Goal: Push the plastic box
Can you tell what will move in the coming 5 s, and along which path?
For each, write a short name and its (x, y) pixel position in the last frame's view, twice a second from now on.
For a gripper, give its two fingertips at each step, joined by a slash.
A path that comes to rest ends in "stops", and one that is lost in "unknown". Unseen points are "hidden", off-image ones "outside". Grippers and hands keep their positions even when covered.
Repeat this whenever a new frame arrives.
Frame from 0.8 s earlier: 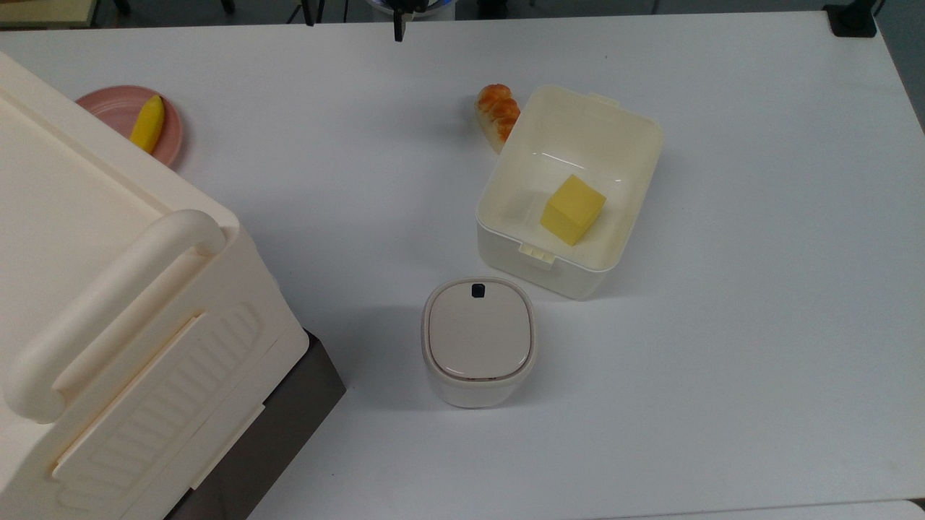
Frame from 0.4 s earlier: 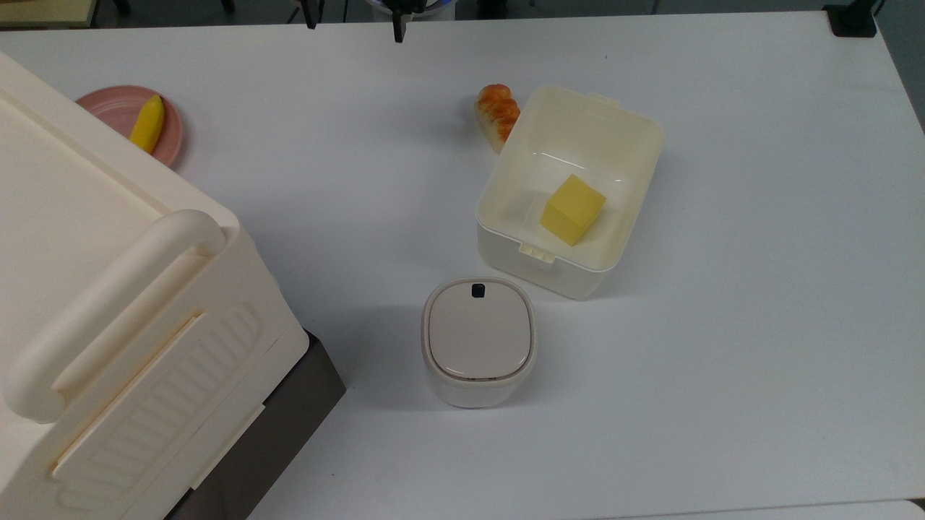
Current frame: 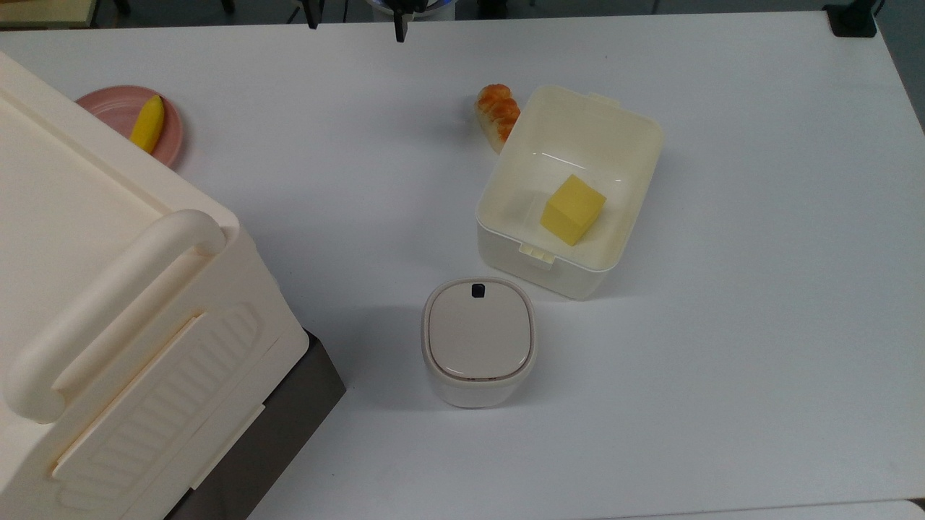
translucent cream plastic box: (569, 192) (569, 192) (569, 192) (569, 192) (569, 192) (569, 192) (571, 193) (574, 194) (599, 205) (621, 218) (638, 225)
yellow cube: (572, 209) (572, 209) (572, 209) (572, 209) (572, 209) (572, 209) (575, 211) (578, 213) (600, 223) (622, 236) (636, 243)
gripper: (319, 23)/(398, 34) (333, 43)/(412, 29) (364, 80)/(414, 38) (379, 106)/(412, 58) (404, 141)/(431, 94) (443, 169)/(471, 124) (454, 179)/(483, 135) (476, 194)/(504, 151) (502, 203)/(528, 159) (518, 230)/(543, 188) (538, 228)/(563, 186)

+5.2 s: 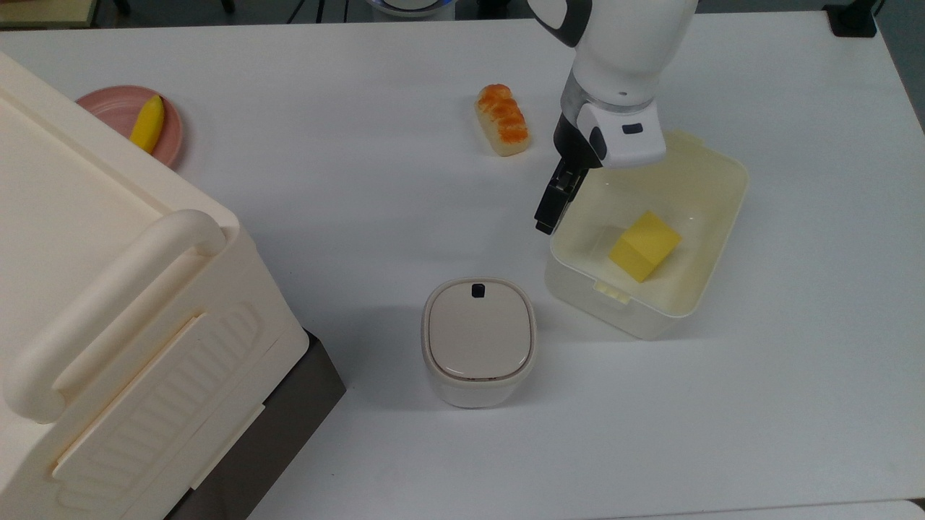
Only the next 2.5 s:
gripper: (546, 230)/(572, 188) (522, 226)/(555, 187) (381, 68)/(456, 52) (342, 17)/(422, 32) (327, 20)/(405, 36) (313, 23)/(392, 36)

